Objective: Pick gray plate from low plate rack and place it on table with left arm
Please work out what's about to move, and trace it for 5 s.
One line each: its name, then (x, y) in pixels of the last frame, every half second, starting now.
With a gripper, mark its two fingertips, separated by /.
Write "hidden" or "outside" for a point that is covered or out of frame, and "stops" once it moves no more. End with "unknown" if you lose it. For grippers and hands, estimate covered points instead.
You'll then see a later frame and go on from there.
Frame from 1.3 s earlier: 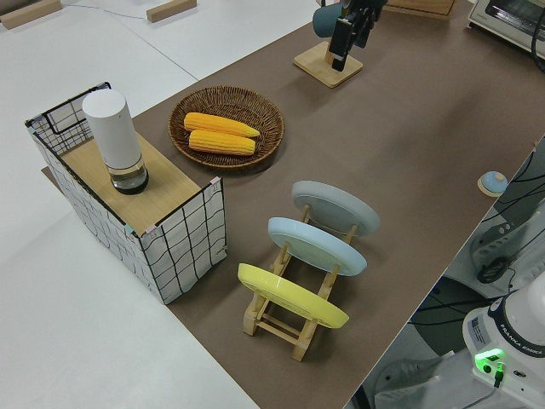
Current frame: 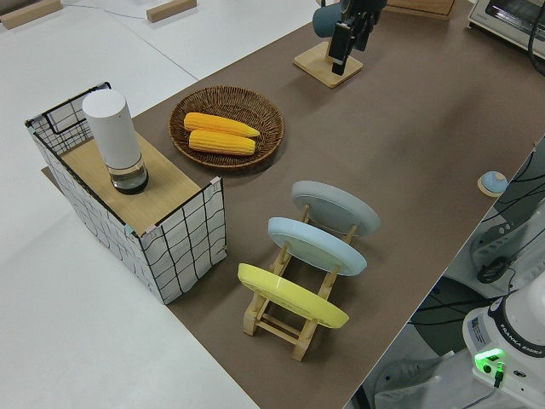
gray plate: (336, 209) (336, 209) (336, 209) (336, 208) (336, 208) (336, 207) (336, 206) (336, 190) (342, 164) (354, 138) (365, 129)
robot's left gripper: (357, 52)/(338, 74) (339, 79)/(316, 95) (322, 117)/(293, 137) (338, 161)/(312, 186) (343, 184)/(319, 211) (339, 204)/(327, 217) (335, 208)/(332, 211) (333, 194)/(330, 197) (341, 158)/(338, 161) (355, 136)/(353, 139) (370, 124)/(368, 127)

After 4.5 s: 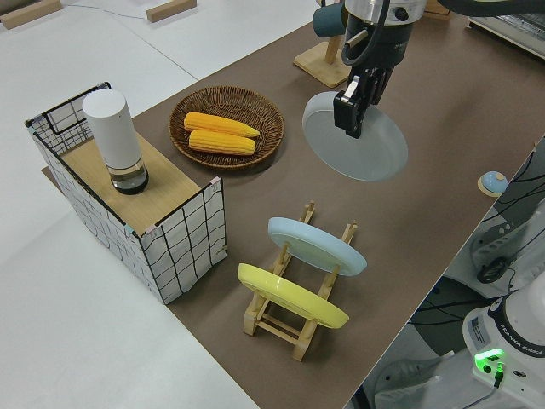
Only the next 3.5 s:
gray plate: (355, 136) (366, 129) (371, 131) (373, 138) (373, 146) (366, 155) (360, 164) (355, 170)
robot's left gripper: (356, 136)/(353, 140) (372, 122)/(370, 126) (381, 120)/(379, 123) (373, 141)/(371, 144) (370, 145)/(369, 148) (374, 136)/(363, 153) (367, 134)/(348, 157) (356, 97)/(334, 119)

